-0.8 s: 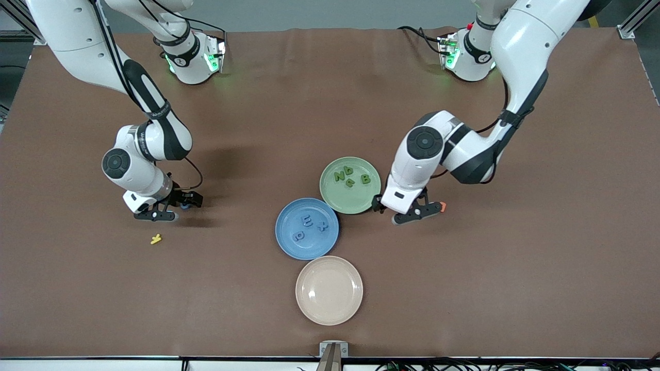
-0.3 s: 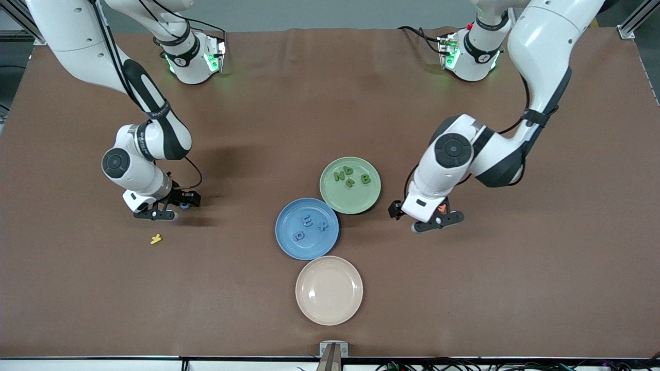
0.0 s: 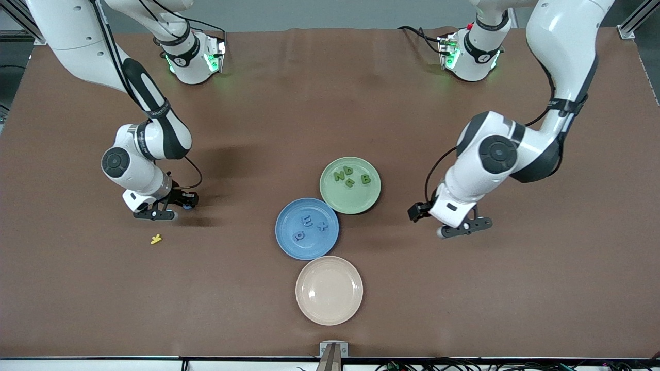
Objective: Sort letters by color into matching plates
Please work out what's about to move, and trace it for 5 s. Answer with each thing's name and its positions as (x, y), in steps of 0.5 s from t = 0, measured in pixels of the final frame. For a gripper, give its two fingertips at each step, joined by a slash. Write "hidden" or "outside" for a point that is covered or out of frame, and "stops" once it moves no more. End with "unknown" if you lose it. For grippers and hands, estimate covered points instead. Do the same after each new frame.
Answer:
small blue letter: (186, 205) (186, 205) (190, 211) hidden hidden hidden hidden hidden hidden hidden (302, 245)
robot's left gripper: (416, 220)/(445, 214) (448, 213)/(478, 210) (492, 204)/(523, 204) (539, 194)/(575, 194) (569, 189)/(608, 188) (581, 190)/(623, 189) (578, 192)/(620, 191) (583, 182)/(625, 181) (577, 170)/(619, 169) (577, 171)/(619, 170) (571, 172)/(613, 171)
robot's right gripper: (182, 204)/(193, 204) (183, 204)/(192, 204) (190, 209)/(199, 210) (233, 214)/(242, 217) (267, 218)/(276, 223) (292, 219)/(301, 225) (294, 231)/(302, 237) (296, 237)/(304, 243) (292, 233)/(312, 247) (283, 236)/(305, 249) (226, 239)/(253, 248)

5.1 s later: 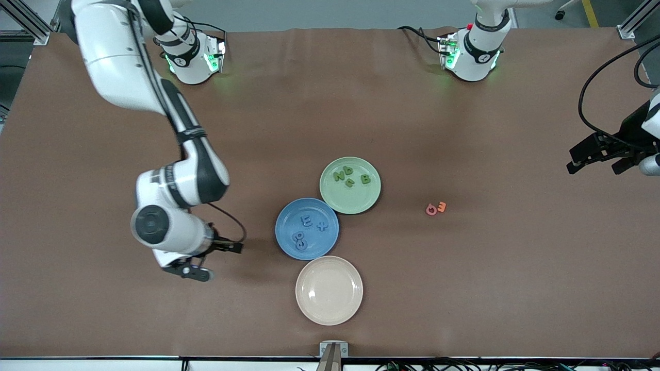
robot's left gripper: (570, 172)/(612, 171) (572, 172)/(614, 171) (571, 170)/(612, 170) (560, 156)/(601, 156) (558, 148)/(602, 149) (562, 138)/(606, 140) stops
robot's right gripper: (205, 241)/(233, 248) (128, 222)/(160, 226) (103, 201)/(138, 203) (72, 183)/(109, 185) (60, 161)/(100, 164) (62, 162)/(100, 164) (39, 163)/(77, 167) (41, 157)/(80, 161) (42, 144)/(82, 147) (34, 134)/(75, 138) (26, 125)/(68, 128)

